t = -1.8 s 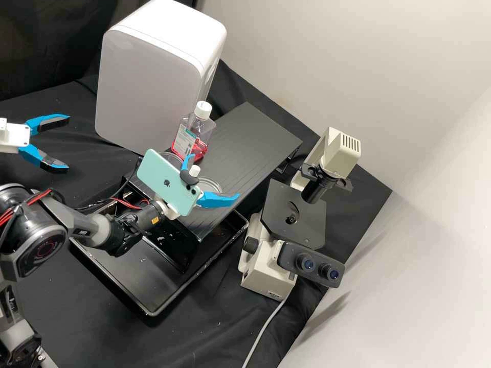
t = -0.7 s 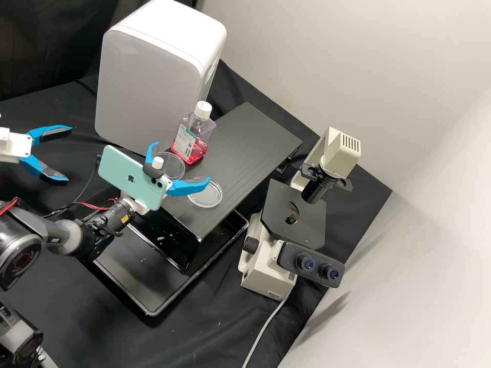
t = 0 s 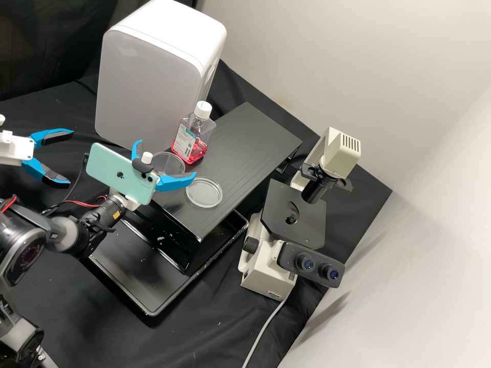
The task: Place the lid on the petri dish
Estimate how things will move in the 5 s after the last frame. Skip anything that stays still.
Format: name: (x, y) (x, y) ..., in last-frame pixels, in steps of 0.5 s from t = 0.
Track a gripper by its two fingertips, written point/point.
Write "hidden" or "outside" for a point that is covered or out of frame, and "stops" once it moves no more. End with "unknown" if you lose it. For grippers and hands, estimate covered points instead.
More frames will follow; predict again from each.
robot's right gripper: (192, 175)/(140, 143) (195, 176)/(145, 146) (192, 169)/(142, 143) (191, 163)/(139, 136) (184, 169)/(130, 142) (163, 174)/(107, 150) (179, 187)/(127, 156) (182, 181)/(130, 150) (180, 177)/(128, 146) (180, 180)/(129, 150) (178, 173)/(145, 153)

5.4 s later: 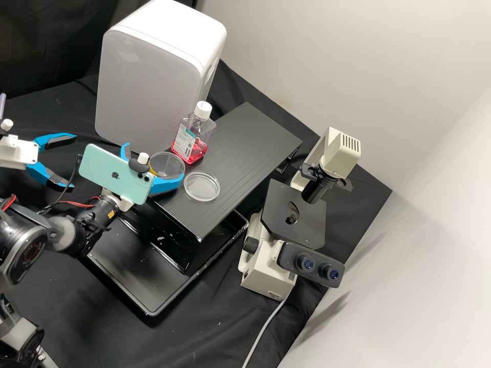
clear petri dish lid with yellow tape: (166, 166) (166, 166) (166, 166) (166, 166) (166, 166) (167, 166) (167, 166) (167, 166) (170, 167) (186, 171) (197, 178)
robot's right gripper: (180, 177)/(127, 146) (180, 180)/(128, 150) (185, 180)/(135, 149) (179, 173)/(146, 153) (181, 175)/(148, 154) (181, 175)/(148, 154) (192, 176)/(159, 153) (212, 192)/(182, 166) (218, 193)/(190, 167) (220, 199)/(185, 167) (221, 202)/(180, 164)

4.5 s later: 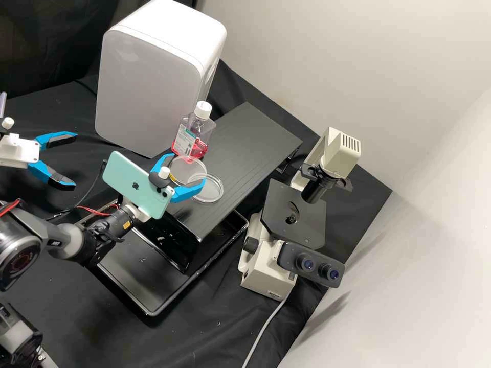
clear petri dish lid with yellow tape: (187, 171) (198, 179) (203, 180) (206, 179) (207, 179) (206, 182) stops
robot's right gripper: (202, 183)/(170, 158) (217, 193)/(188, 167) (218, 194)/(190, 168) (222, 203)/(181, 164) (221, 202)/(179, 164) (216, 197)/(189, 171) (218, 200)/(191, 174) (218, 201)/(191, 174) (212, 204)/(185, 177) (209, 205)/(181, 178) (206, 208)/(178, 181)

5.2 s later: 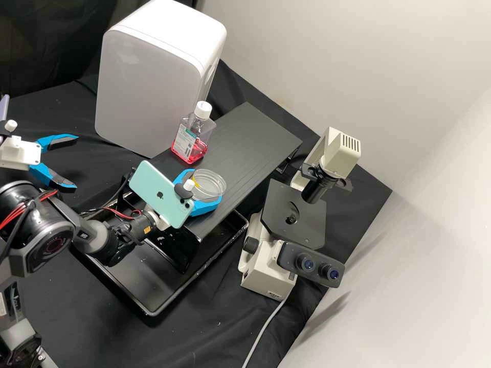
clear petri dish lid with yellow tape: (208, 183) (202, 186) (199, 187) (198, 188) (196, 190) stops
clear petri dish base: (206, 188) (200, 191) (198, 192) (197, 194) (195, 196) stops
robot's right gripper: (217, 201)/(190, 174) (210, 204)/(182, 177) (209, 206)/(181, 178) (206, 209)/(177, 182) (210, 218)/(167, 177) (216, 218)/(174, 175) (220, 213)/(177, 170) (214, 202)/(185, 175) (215, 201)/(186, 174) (215, 201)/(186, 174) (224, 215)/(182, 173)

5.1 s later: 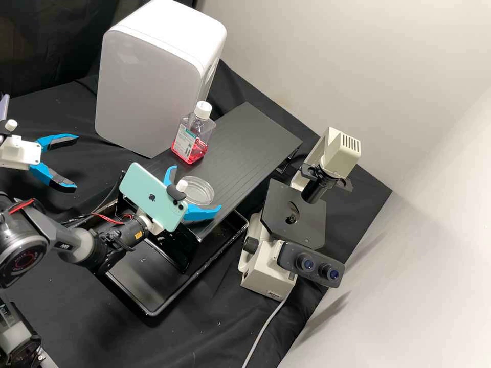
robot's right gripper: (214, 202)/(185, 175) (215, 201)/(186, 174) (215, 201)/(186, 174) (224, 215)/(183, 173) (219, 203)/(175, 162) (211, 201)/(166, 164) (212, 200)/(166, 164) (207, 195)/(178, 171) (208, 194)/(179, 170) (209, 193)/(179, 169) (208, 197)/(179, 172)

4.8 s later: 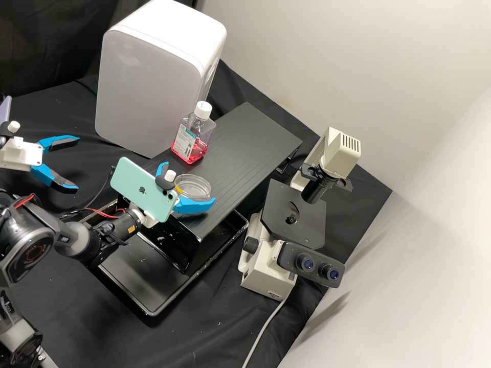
robot's right gripper: (207, 195)/(178, 171) (208, 194)/(179, 170) (208, 194)/(179, 170) (209, 196)/(179, 171) (214, 210)/(170, 169) (207, 200)/(160, 163) (205, 202)/(159, 166) (207, 199)/(162, 164) (205, 198)/(160, 165) (200, 191)/(170, 169) (200, 191)/(170, 169)

